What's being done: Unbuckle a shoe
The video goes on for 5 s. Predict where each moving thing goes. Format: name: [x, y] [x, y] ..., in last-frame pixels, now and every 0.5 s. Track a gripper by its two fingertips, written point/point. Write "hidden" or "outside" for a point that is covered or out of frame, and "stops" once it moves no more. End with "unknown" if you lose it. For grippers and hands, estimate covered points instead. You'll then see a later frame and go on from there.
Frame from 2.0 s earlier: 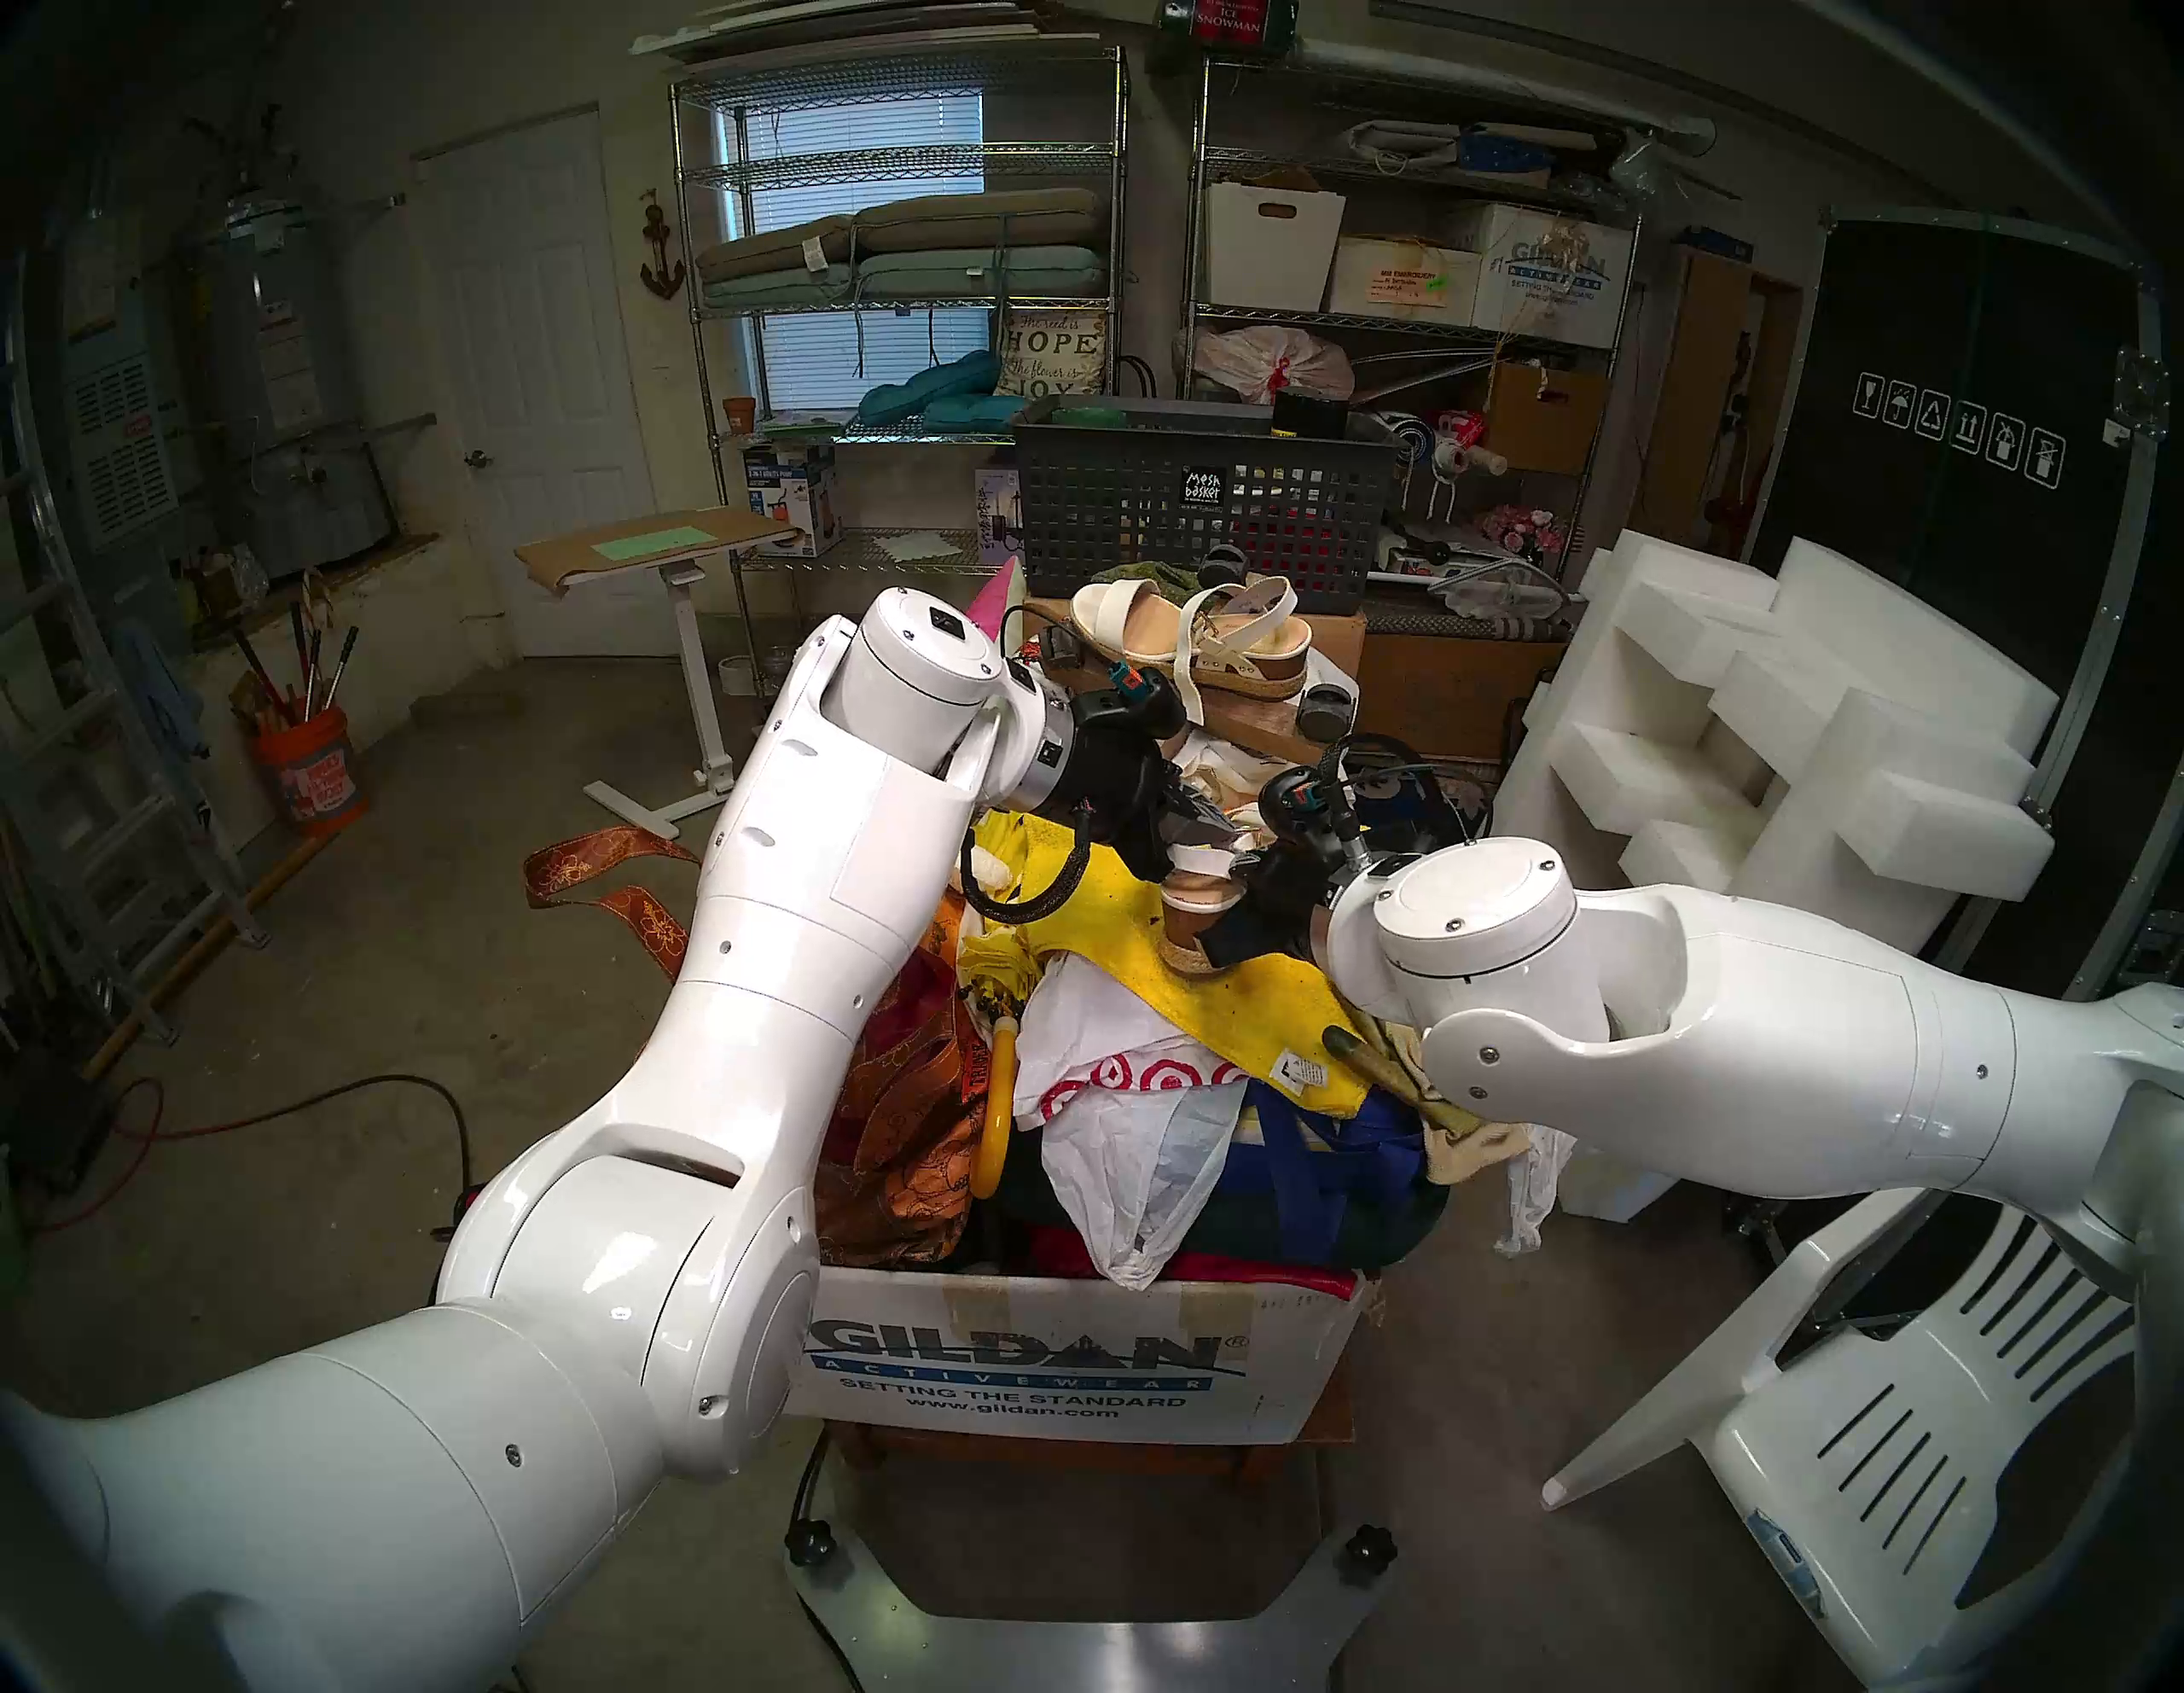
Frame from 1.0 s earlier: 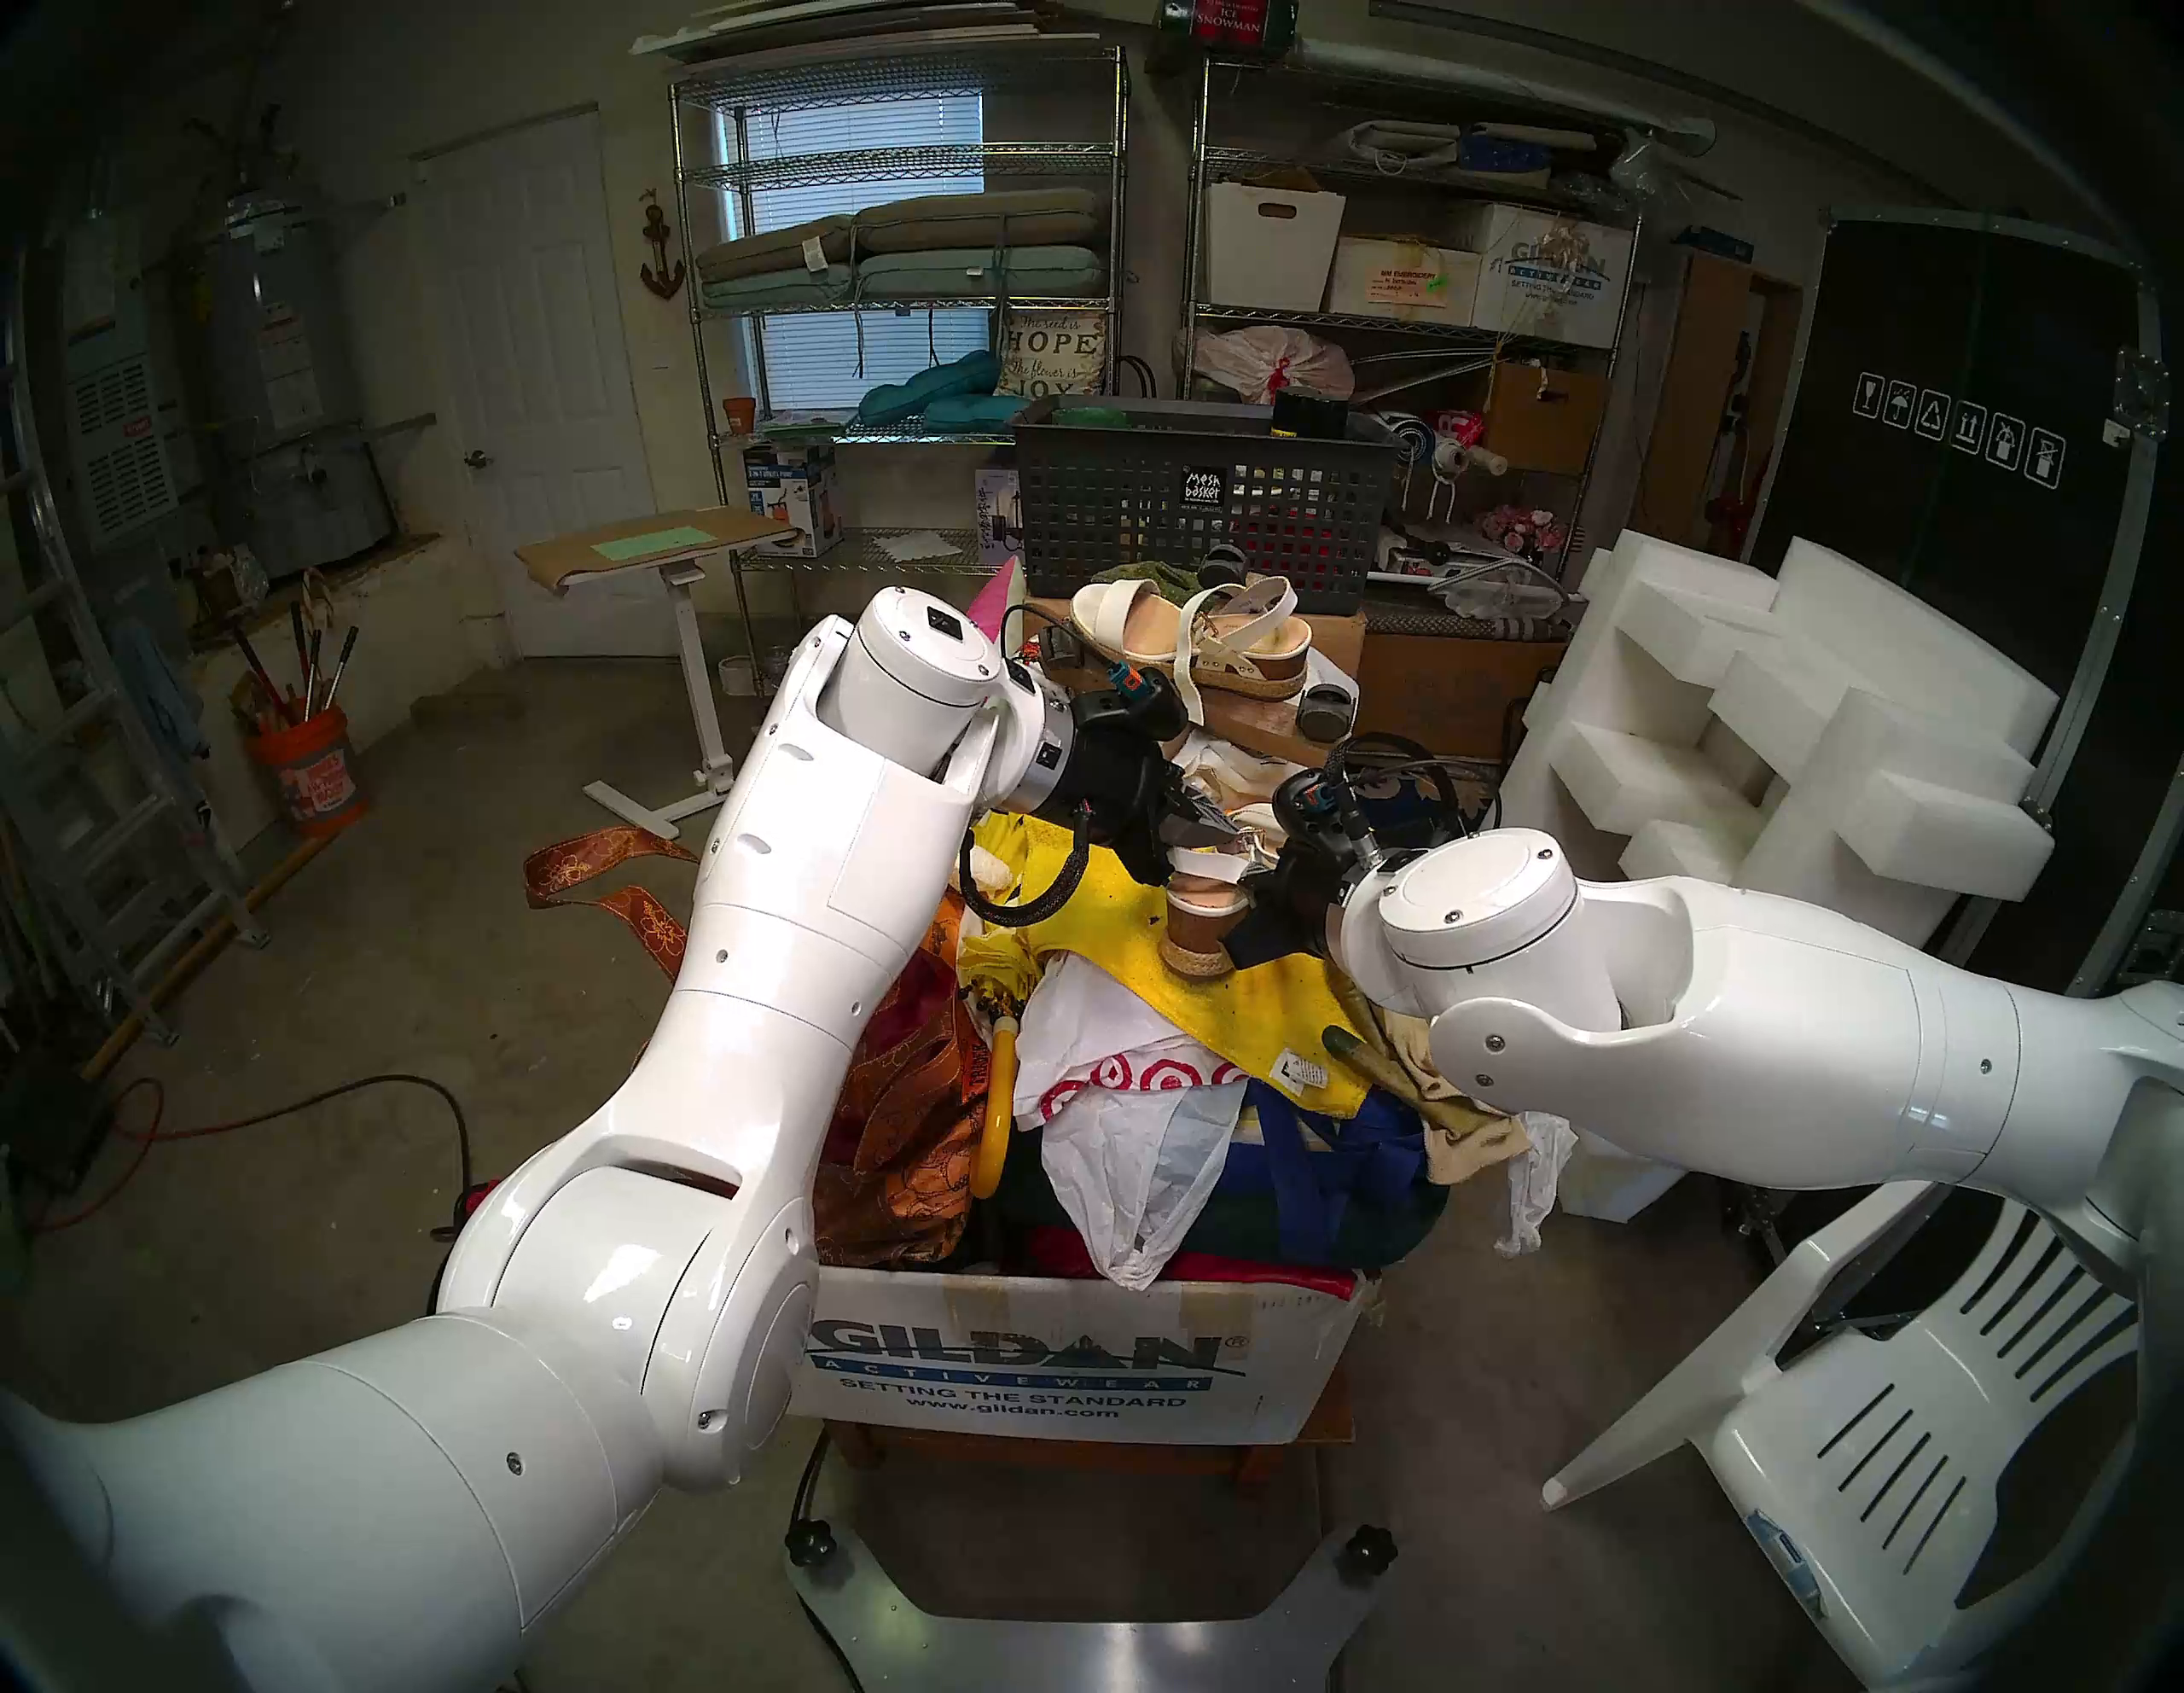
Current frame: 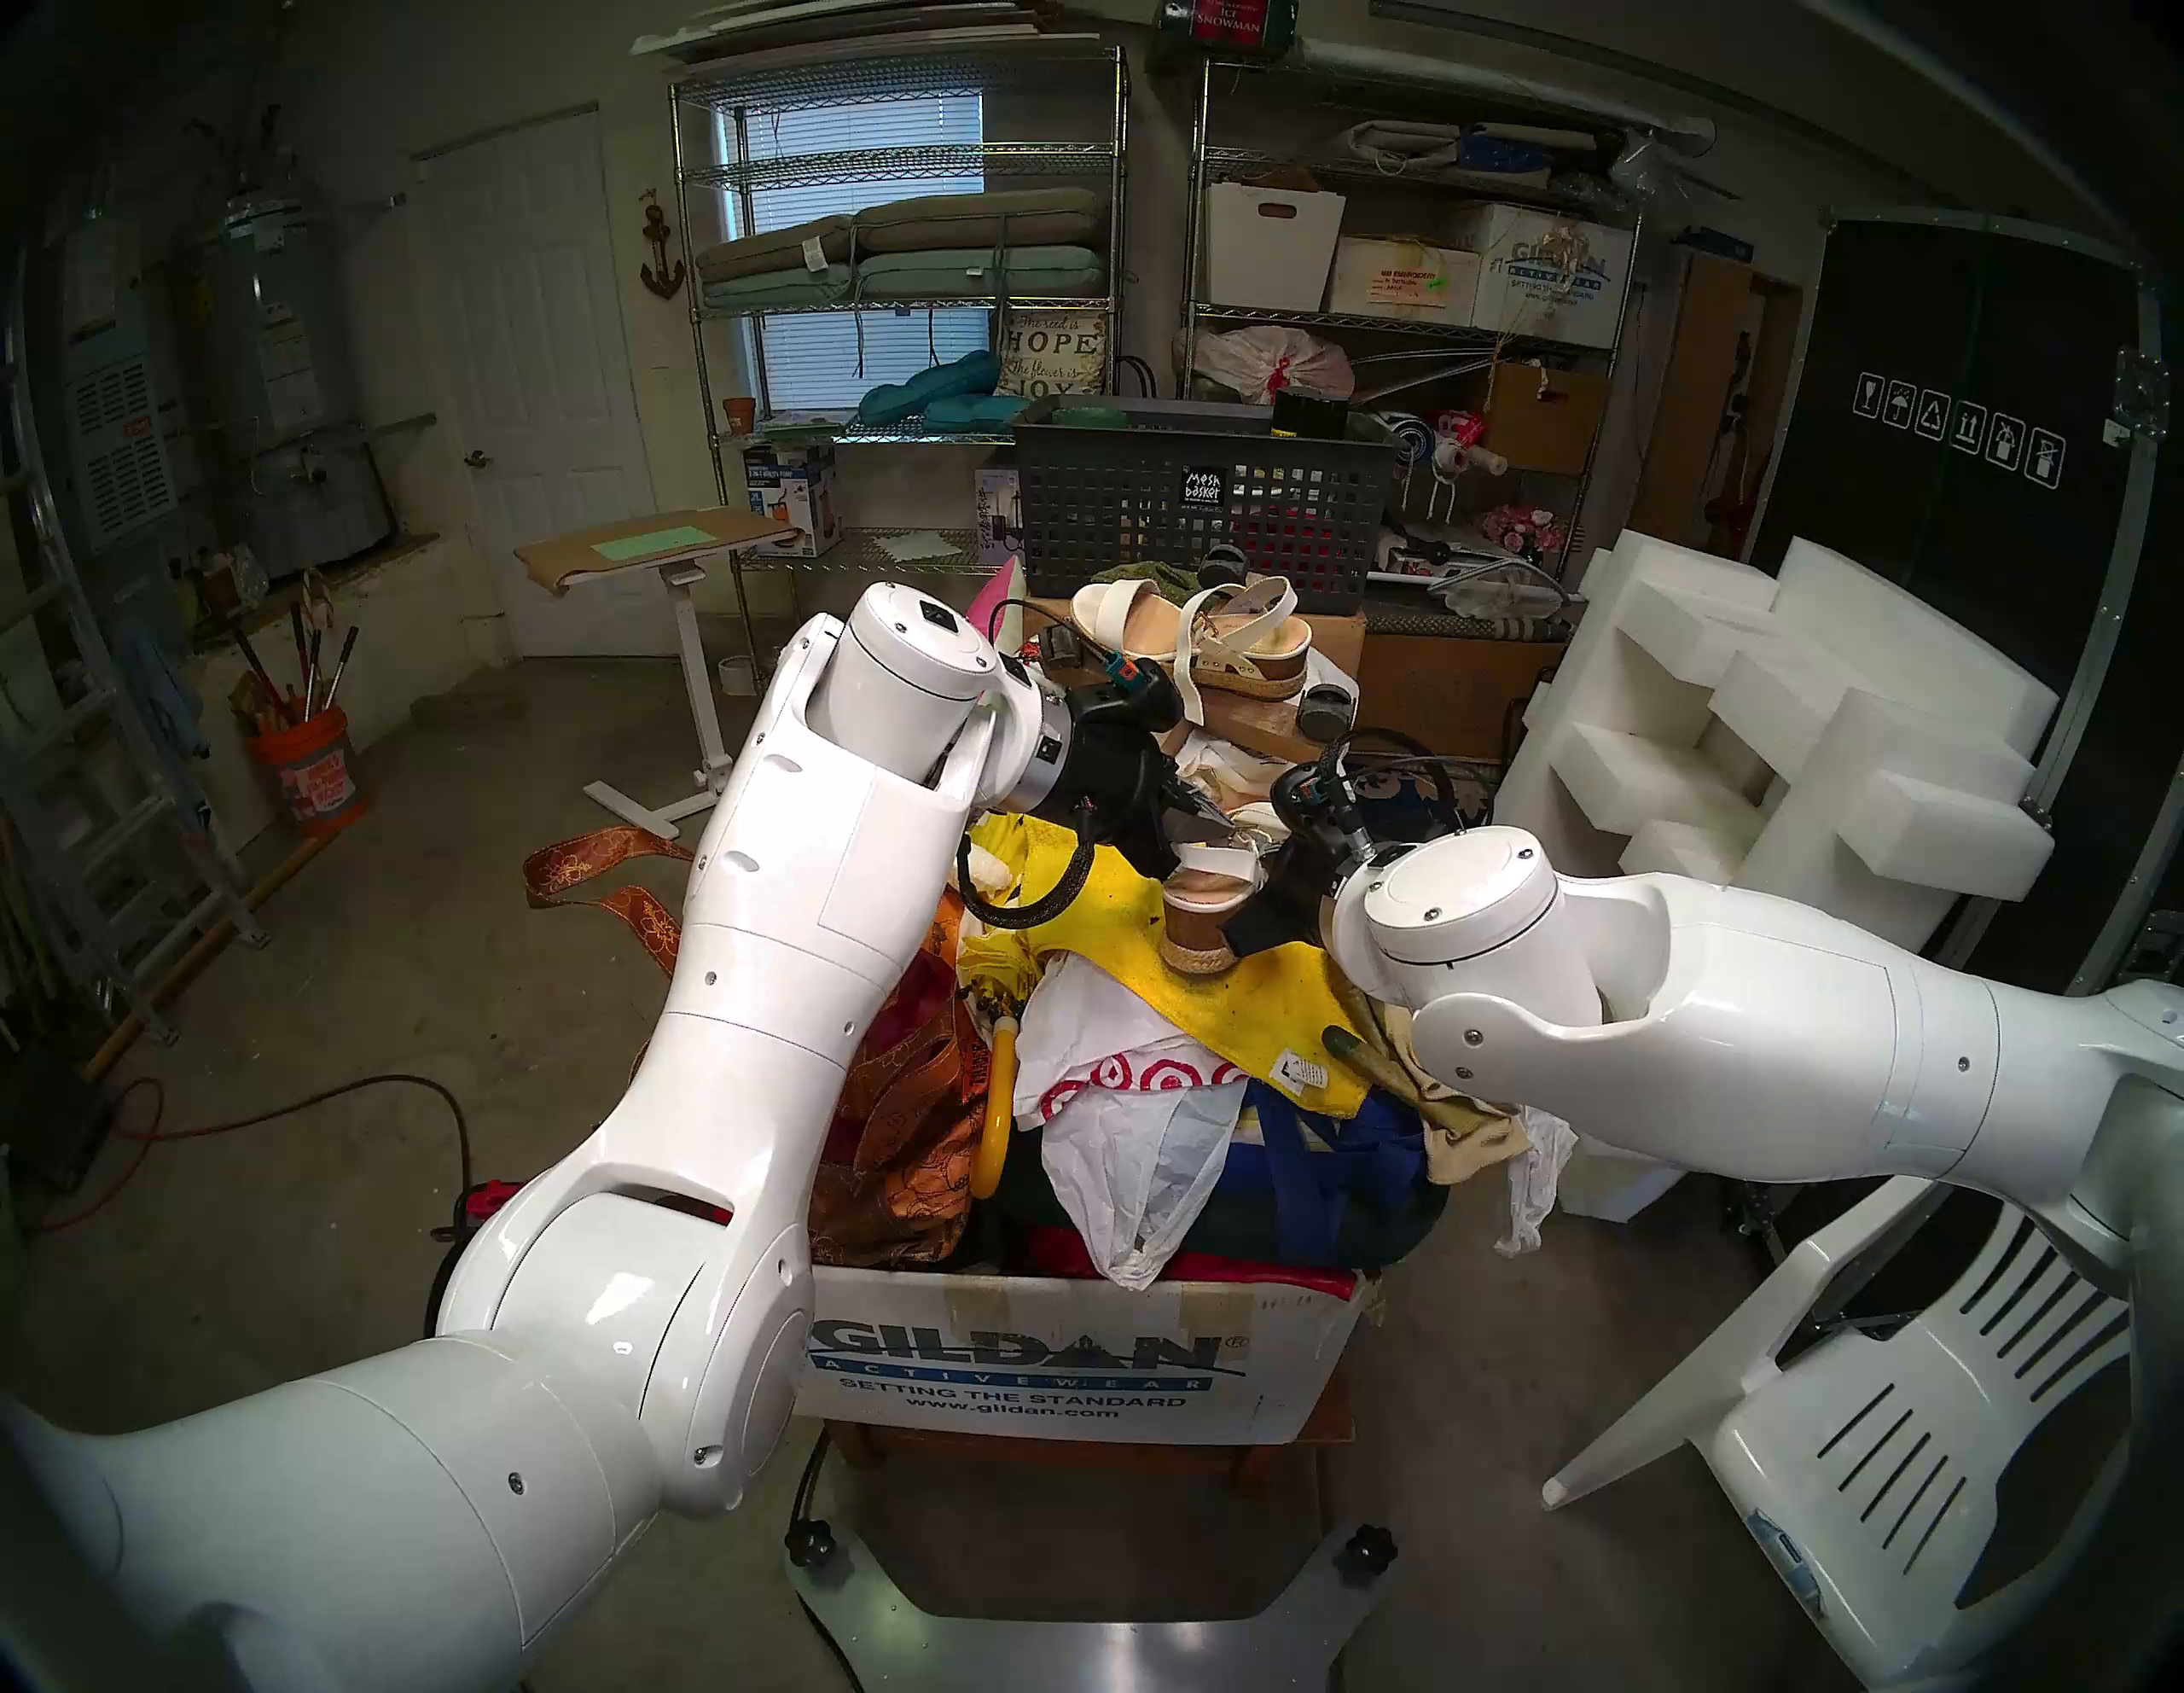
robot's left gripper: [1228, 830]/[1229, 832] [1231, 840]/[1233, 843] [1242, 848]/[1244, 851] [1231, 852]/[1232, 854] [1237, 824]/[1243, 836] [1243, 815]/[1254, 836] [1231, 796]/[1249, 842] [1256, 811]/[1268, 849] [1254, 801]/[1267, 849] [1242, 796]/[1252, 846] [1228, 785]/[1237, 836]

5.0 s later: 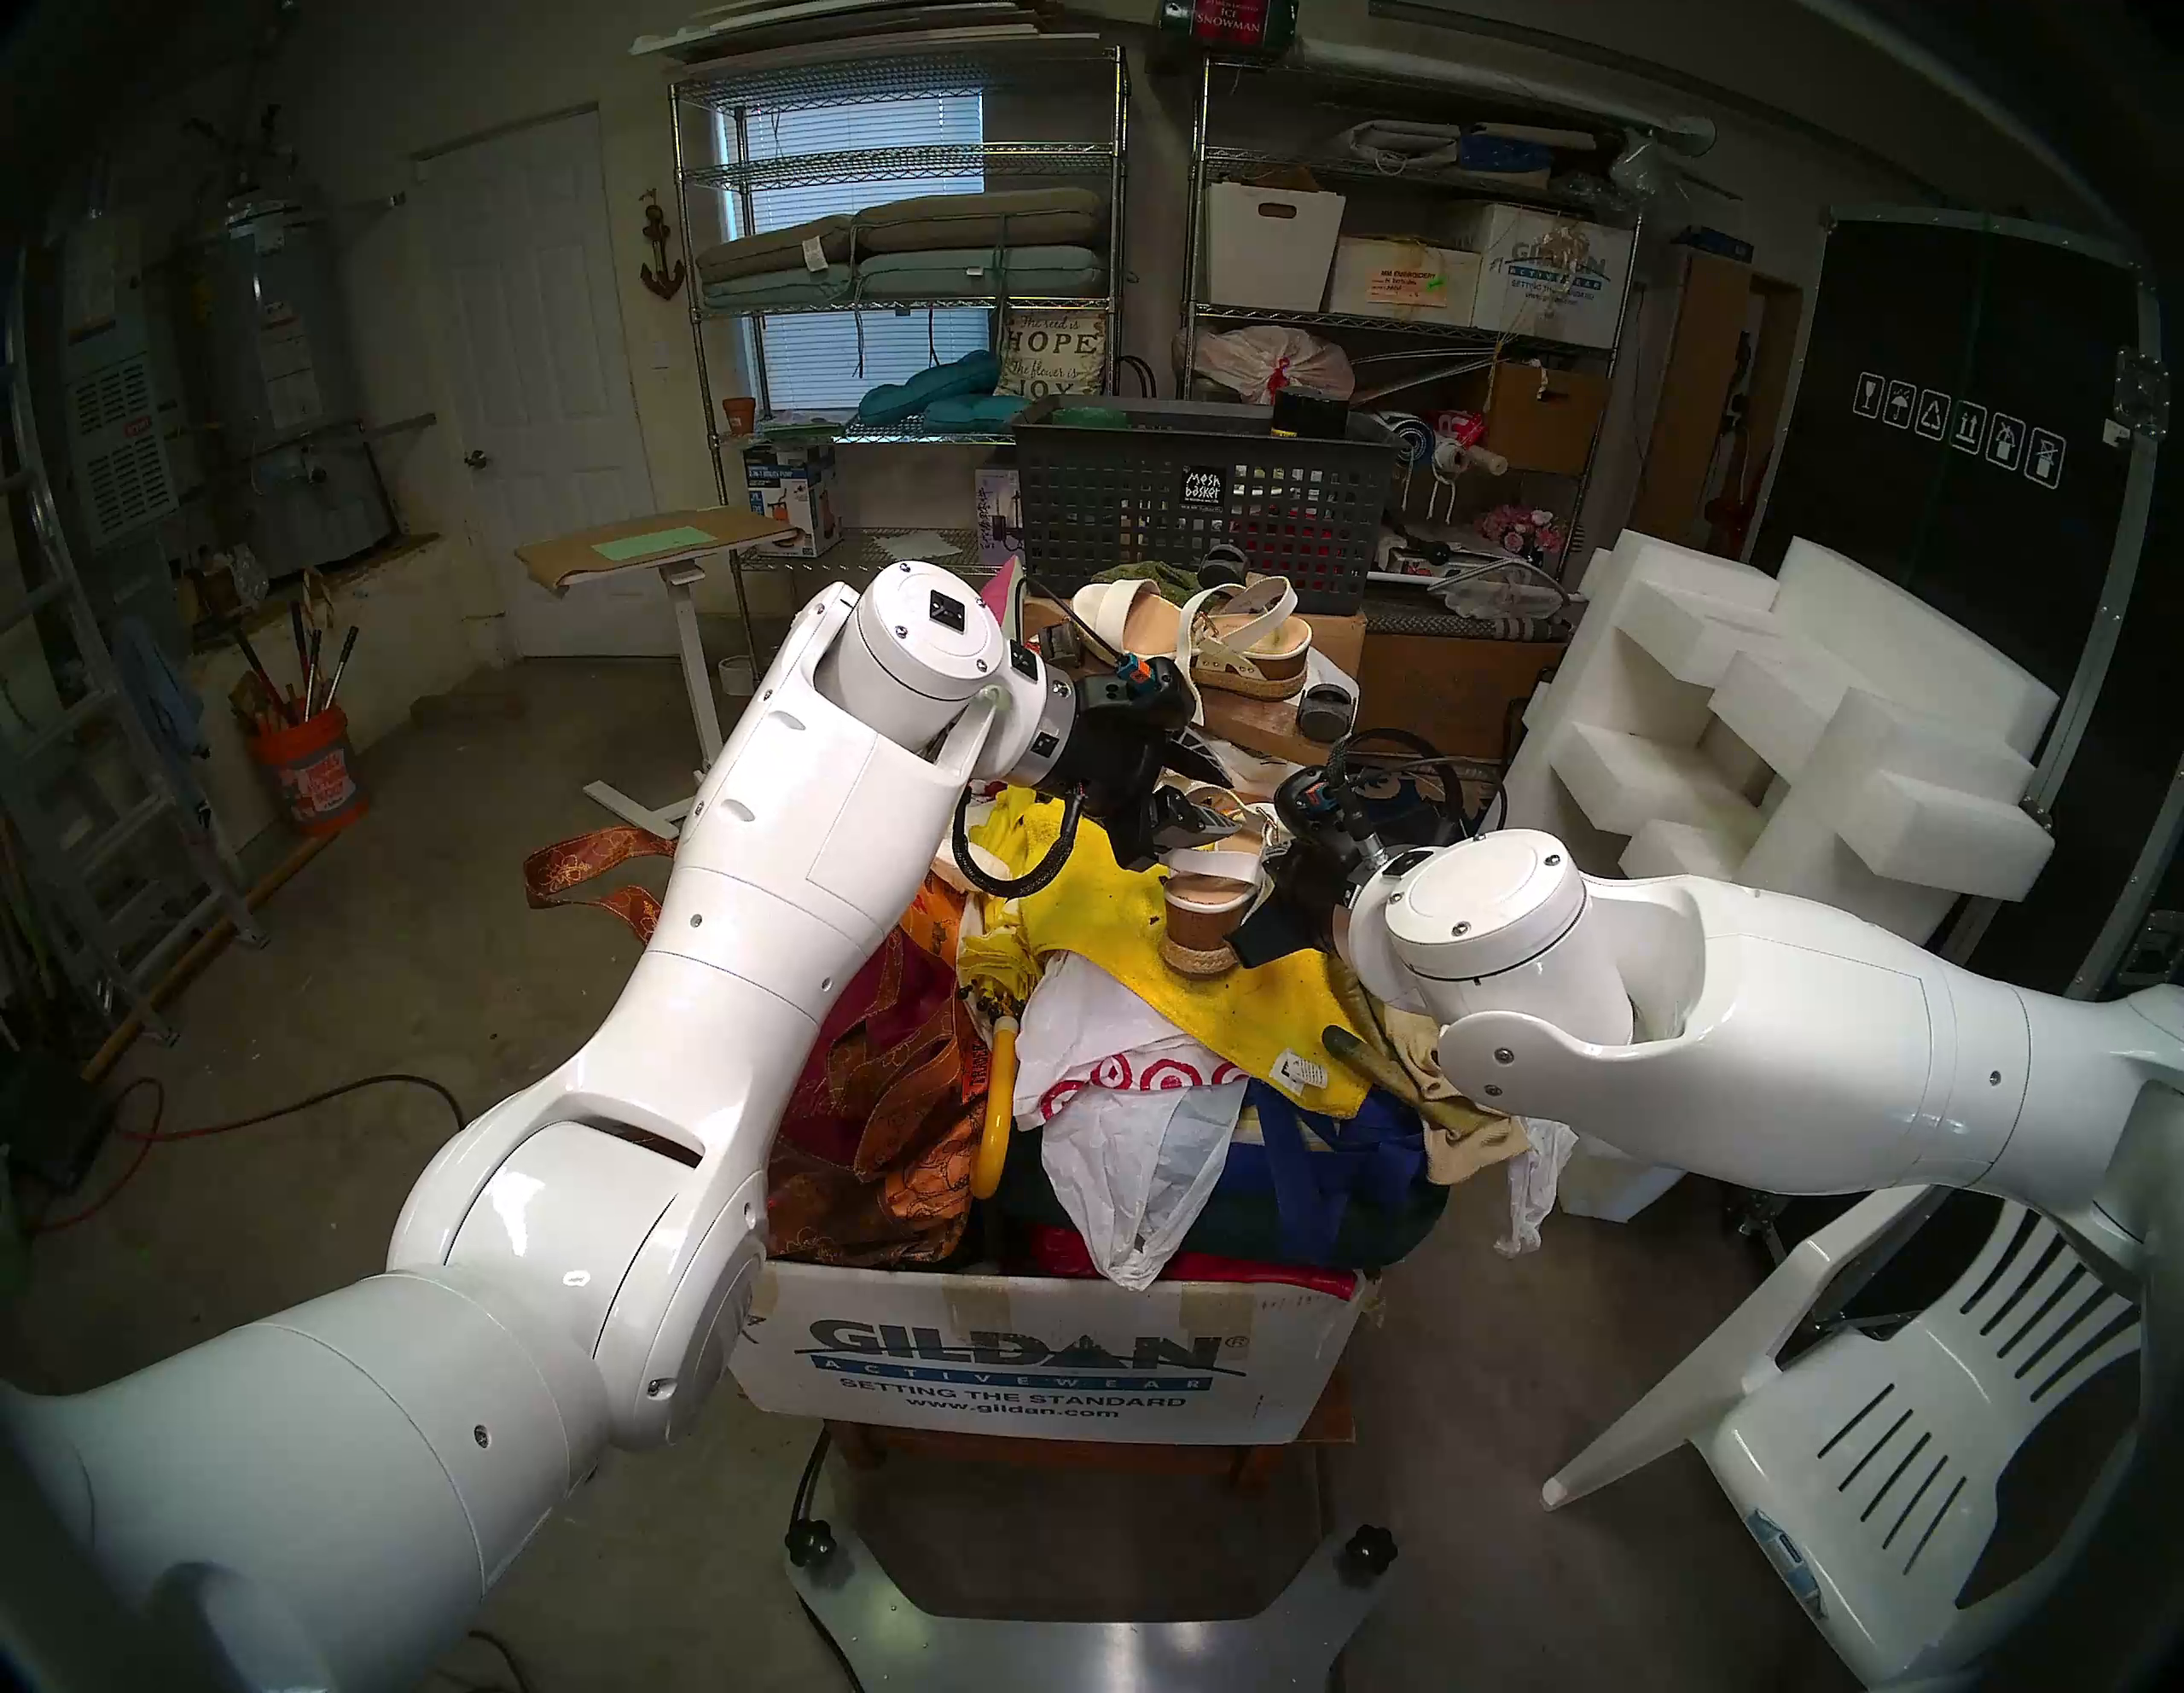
robot's left gripper: [1228, 785]/[1237, 836] [1251, 794]/[1259, 847] [1256, 801]/[1262, 849] [1253, 809]/[1256, 840] [1255, 825]/[1256, 829] [1250, 834]/[1251, 838] [1244, 837]/[1244, 841] [1236, 807]/[1242, 847] [1228, 813]/[1232, 840] [1248, 793]/[1254, 844] [1250, 804]/[1255, 854]

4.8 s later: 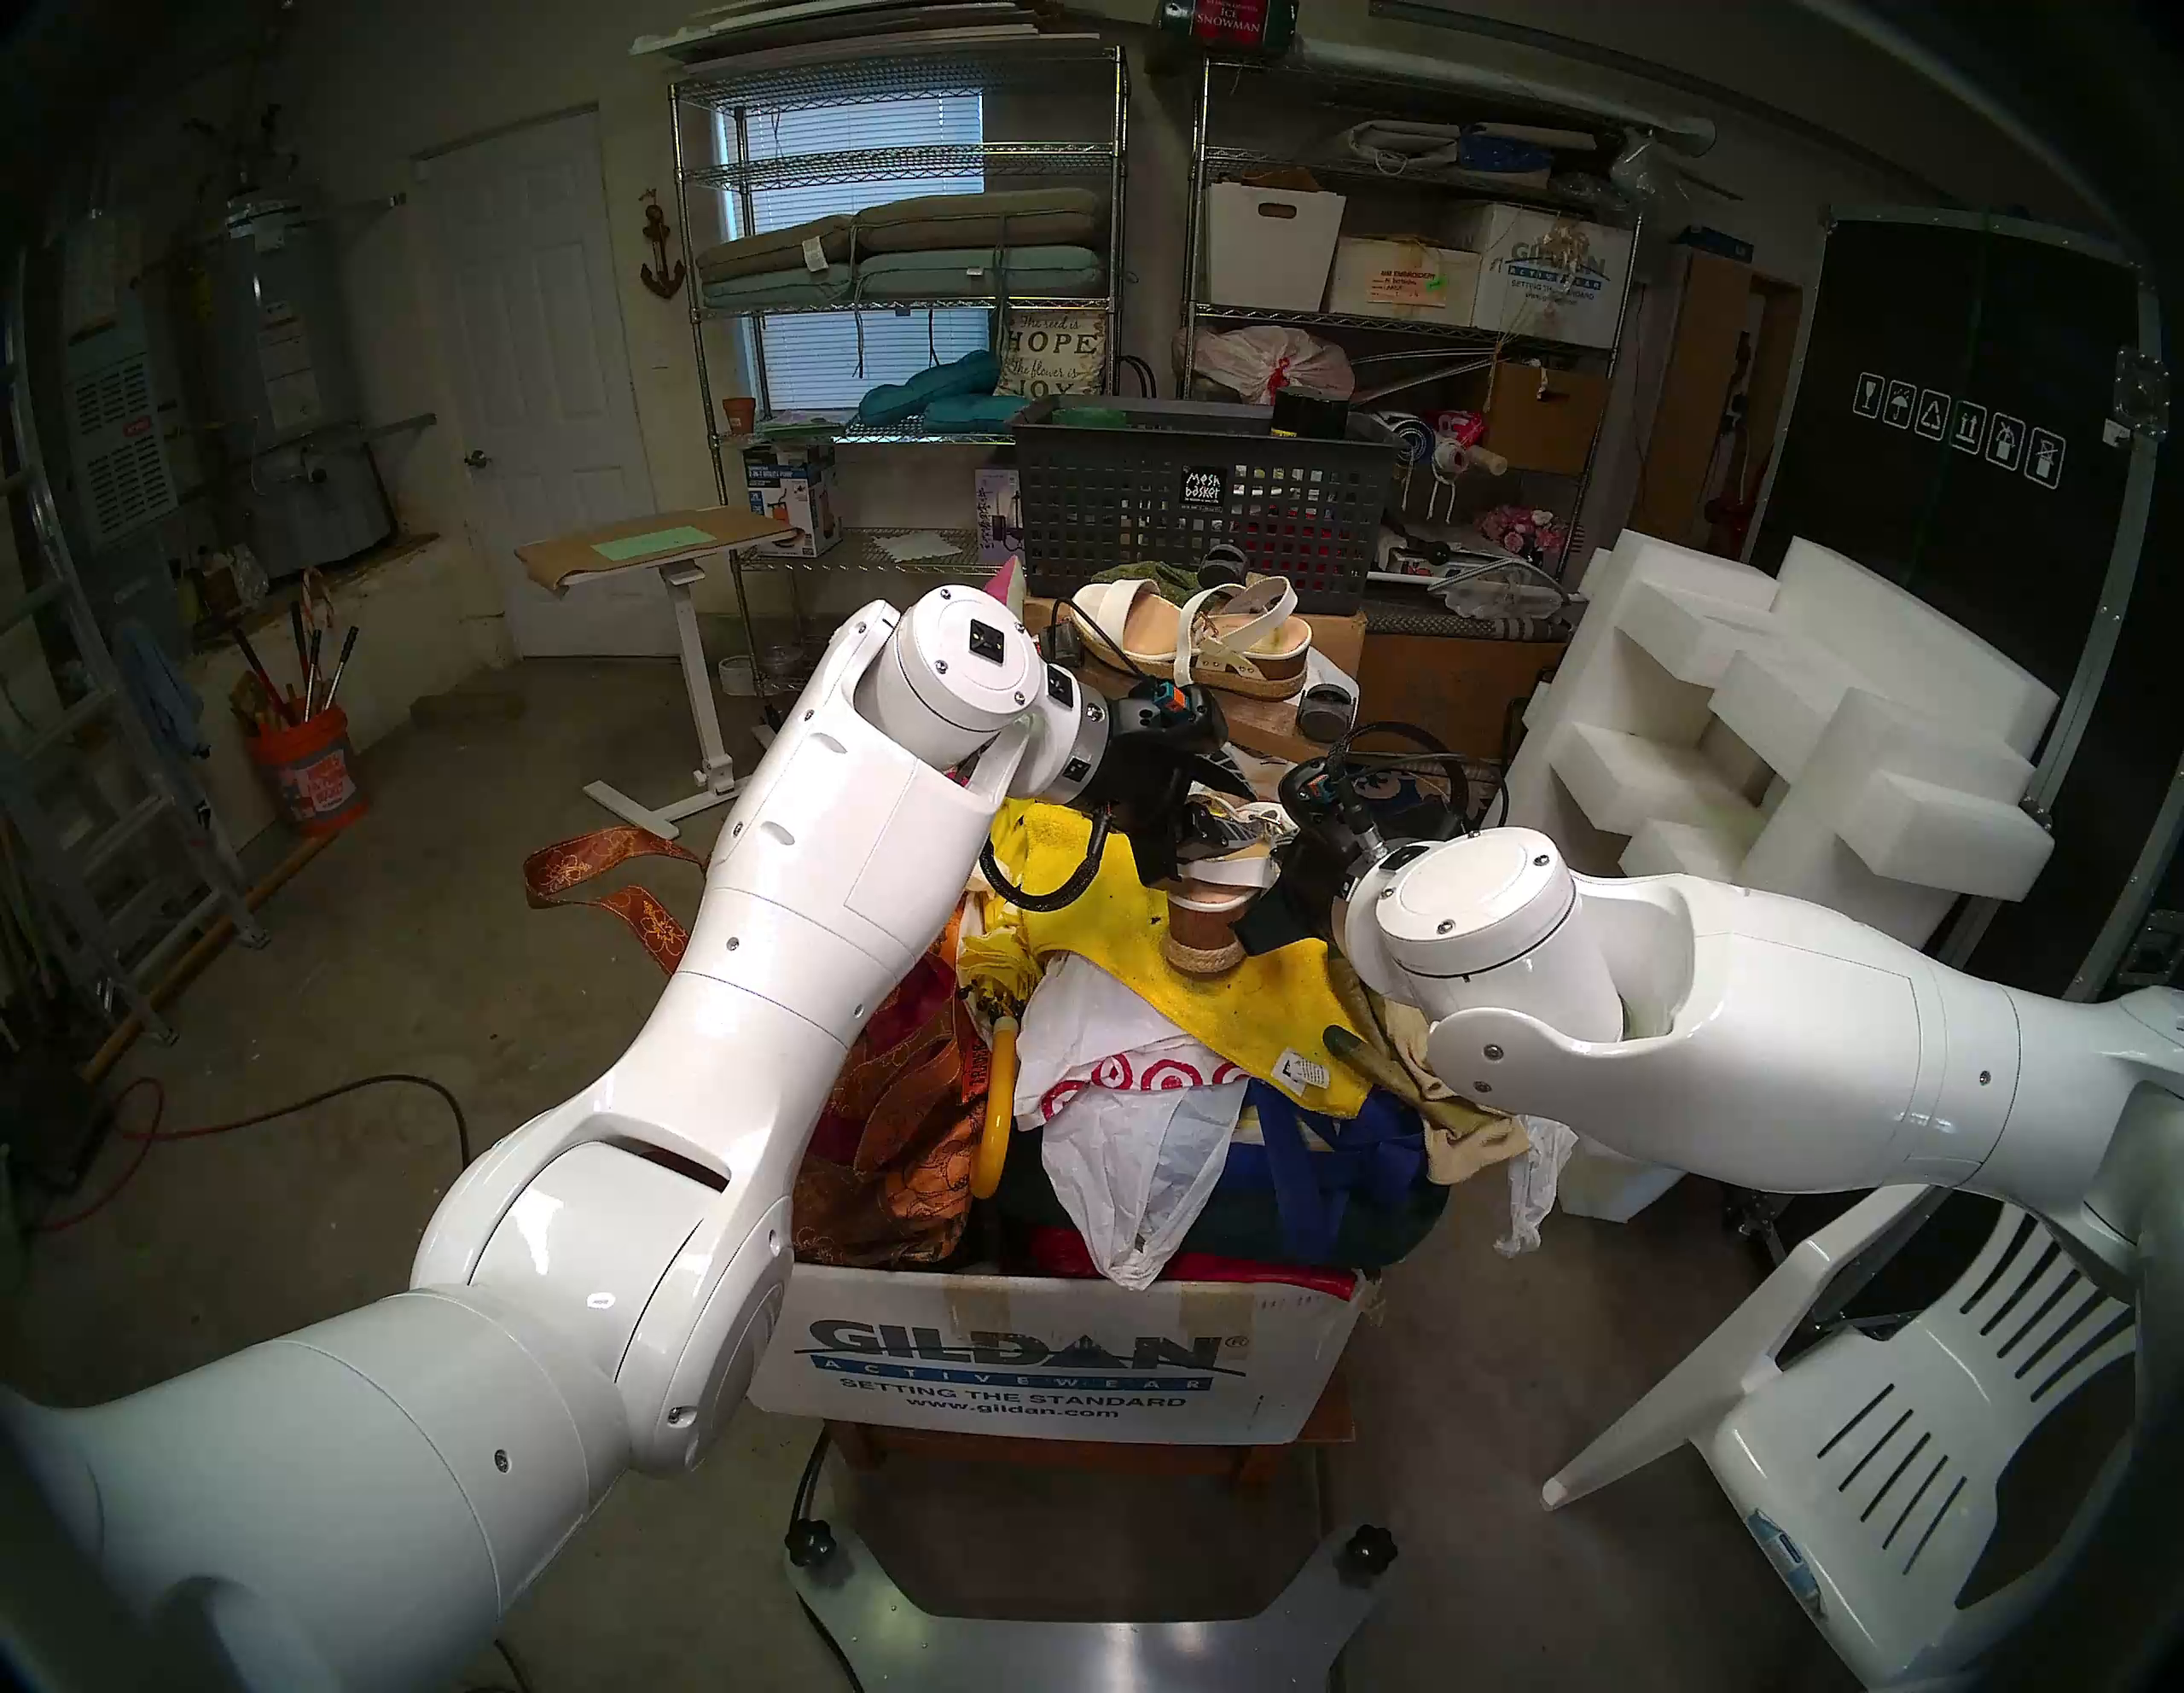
robot's right gripper: [1279, 837]/[1276, 839] [1281, 838]/[1278, 840] [1277, 833]/[1274, 836] [1282, 821]/[1279, 823] [1275, 820]/[1271, 822] [1299, 829]/[1270, 845] [1286, 827]/[1233, 855] [1305, 839]/[1252, 864] [1326, 826]/[1286, 841] [1306, 823]/[1267, 837] [1288, 825]/[1247, 841]

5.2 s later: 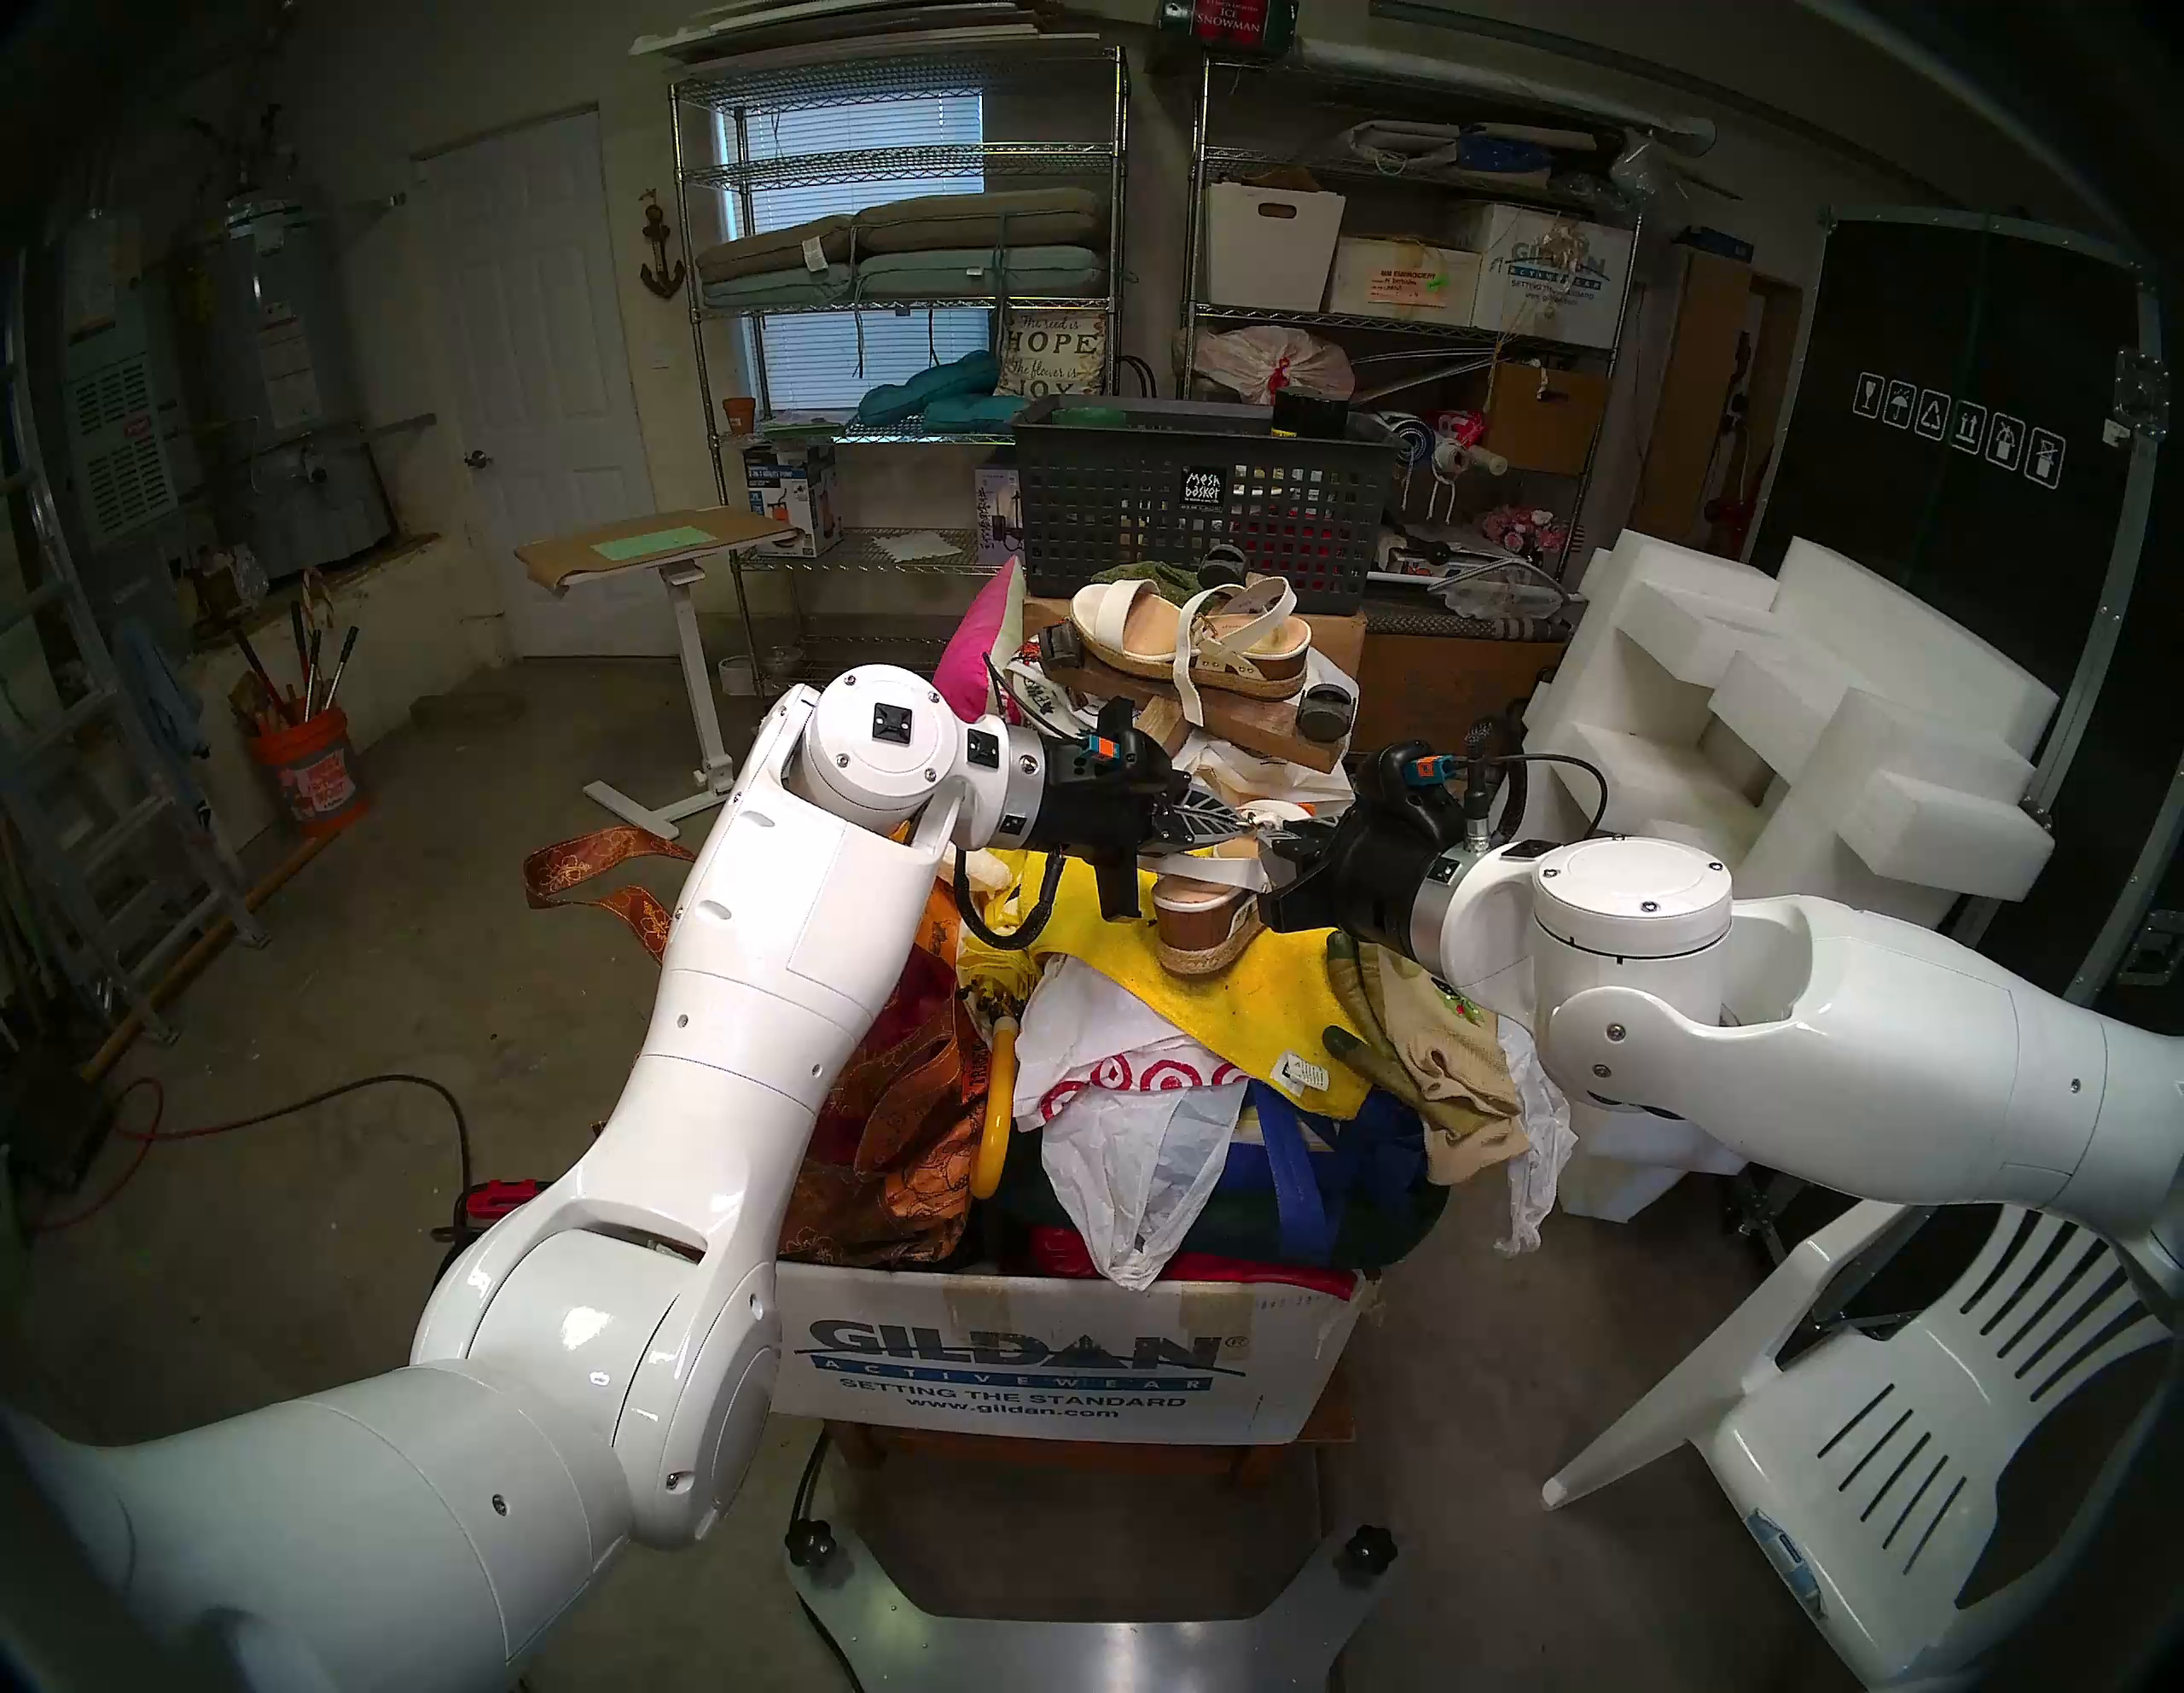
robot's right gripper: [1286, 825]/[1247, 840] [1286, 824]/[1248, 838] [1292, 819]/[1253, 833] [1300, 826]/[1262, 840] [1282, 828]/[1244, 843] [1263, 841]/[1260, 842] [1276, 827]/[1256, 837] [1261, 828]/[1258, 830] [1264, 803]/[1260, 805] [1252, 782]/[1249, 784] [1263, 758]/[1251, 765]

